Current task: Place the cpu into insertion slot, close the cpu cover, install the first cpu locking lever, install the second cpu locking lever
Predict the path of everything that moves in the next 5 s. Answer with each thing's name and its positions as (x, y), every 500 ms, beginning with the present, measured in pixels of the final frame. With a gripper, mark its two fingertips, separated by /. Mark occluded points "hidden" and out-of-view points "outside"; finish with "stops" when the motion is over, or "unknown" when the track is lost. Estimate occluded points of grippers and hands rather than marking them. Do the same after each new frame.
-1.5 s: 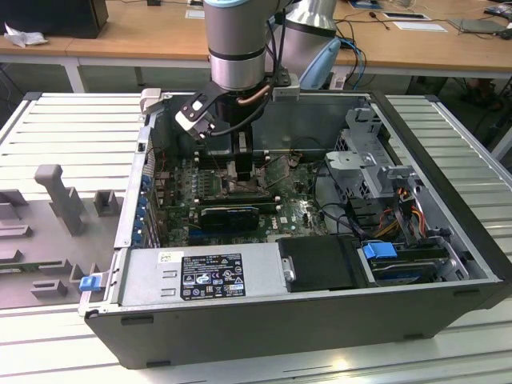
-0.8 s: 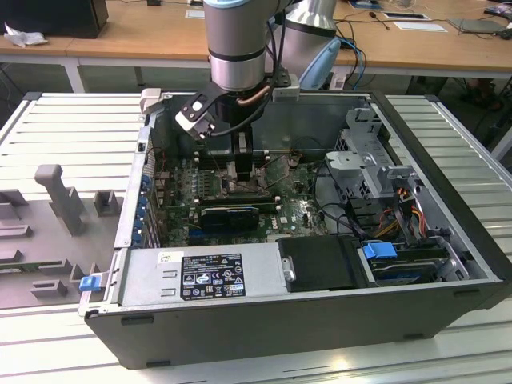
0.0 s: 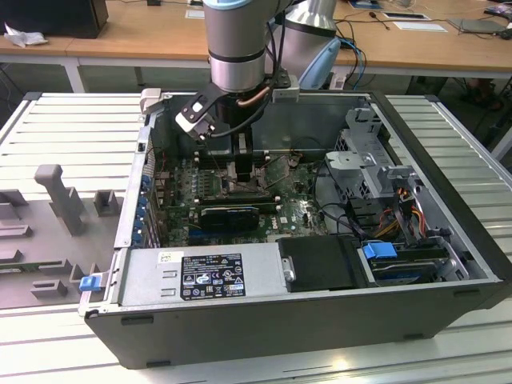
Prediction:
silver square CPU: (241, 170) (241, 170) (241, 170) (241, 170) (241, 171) (241, 172) (241, 173) (241, 176) (242, 179) stops
gripper: (244, 181)/(242, 165) (244, 182)/(242, 165) (244, 182)/(242, 165) (243, 182)/(242, 166) (243, 182)/(242, 166) (243, 182)/(242, 166) (243, 184)/(242, 168) (243, 188)/(242, 172) (244, 191)/(243, 175) stops

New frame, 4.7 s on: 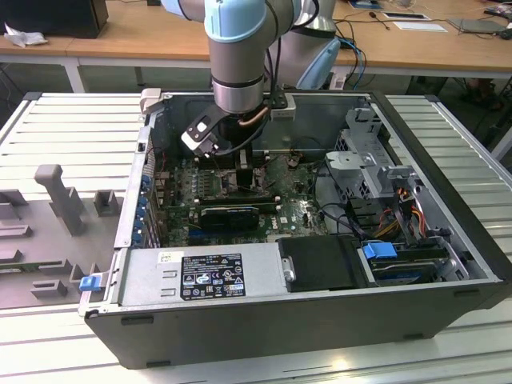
gripper: (244, 192)/(242, 176) (244, 193)/(242, 177) (244, 193)/(242, 175) (244, 192)/(242, 174) (244, 191)/(242, 172) (244, 186)/(242, 167) (244, 178)/(243, 174) (244, 174)/(244, 174) (244, 173)/(244, 173) (246, 172)/(246, 172) (251, 171)/(251, 171)

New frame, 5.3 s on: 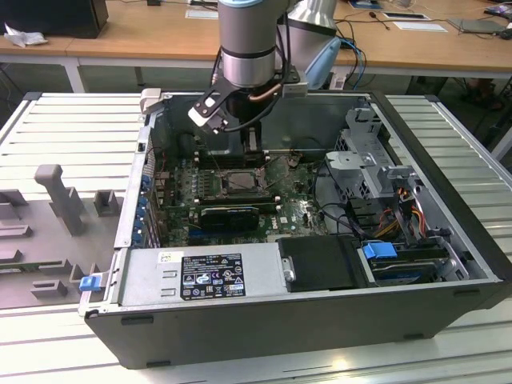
gripper: (251, 168)/(251, 168) (255, 166)/(255, 166) (257, 163)/(257, 163) (260, 161)/(260, 161) (260, 160)/(260, 160) (260, 159)/(260, 159) (260, 159)/(260, 158) (260, 156)/(260, 156) (262, 152)/(262, 152) (264, 150)/(264, 150) (268, 151)/(268, 151)

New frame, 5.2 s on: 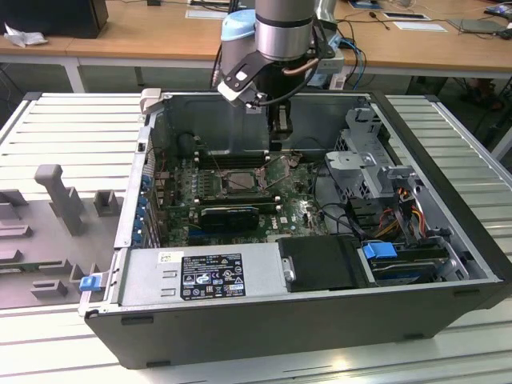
metal CPU socket cover: (275, 171) (275, 171) (275, 171) (275, 171) (275, 171) (273, 171) (271, 170) (270, 170) (268, 169) (265, 169) (262, 168)
gripper: (273, 151)/(272, 151) (277, 153)/(277, 153) (280, 154)/(280, 154) (294, 156)/(294, 156) (299, 162)/(299, 162) (296, 166)/(295, 166) (289, 166)/(289, 166) (287, 166)/(287, 166) (285, 167)/(285, 166) (282, 167)/(282, 166) (274, 167)/(274, 166)

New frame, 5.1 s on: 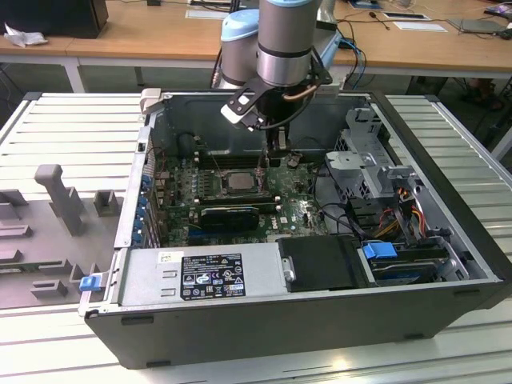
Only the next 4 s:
metal CPU socket cover: (262, 168) (261, 168) (261, 168) (260, 168) (258, 170) (254, 173) (250, 176) (246, 178) (242, 181)

